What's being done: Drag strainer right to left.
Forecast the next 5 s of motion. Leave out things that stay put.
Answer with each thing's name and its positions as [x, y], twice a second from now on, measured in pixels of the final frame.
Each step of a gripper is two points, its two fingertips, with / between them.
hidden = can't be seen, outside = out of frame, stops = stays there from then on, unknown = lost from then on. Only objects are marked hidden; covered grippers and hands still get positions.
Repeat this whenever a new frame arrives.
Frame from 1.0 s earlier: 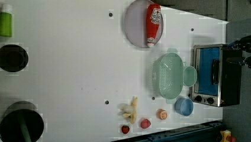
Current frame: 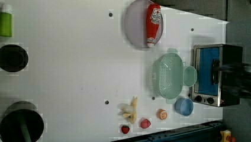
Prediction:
green oval strainer: [168, 76] [168, 76] [168, 76] [164, 75] [161, 75] [152, 77] [137, 81] [124, 80] [110, 81] [100, 80] [96, 78]
black robot gripper: [214, 69]/[222, 88] [165, 81]/[171, 96] [159, 67]/[159, 84] [153, 68]/[155, 84] [150, 67]/[153, 83] [140, 67]/[142, 83] [122, 70]/[124, 87] [108, 66]/[110, 85] [96, 68]/[97, 88] [85, 69]/[86, 89] [80, 66]/[80, 85]

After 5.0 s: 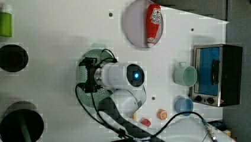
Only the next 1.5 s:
black robot gripper: [79, 65]/[78, 85] [91, 70]/[97, 90] [168, 51]/[174, 73] outside

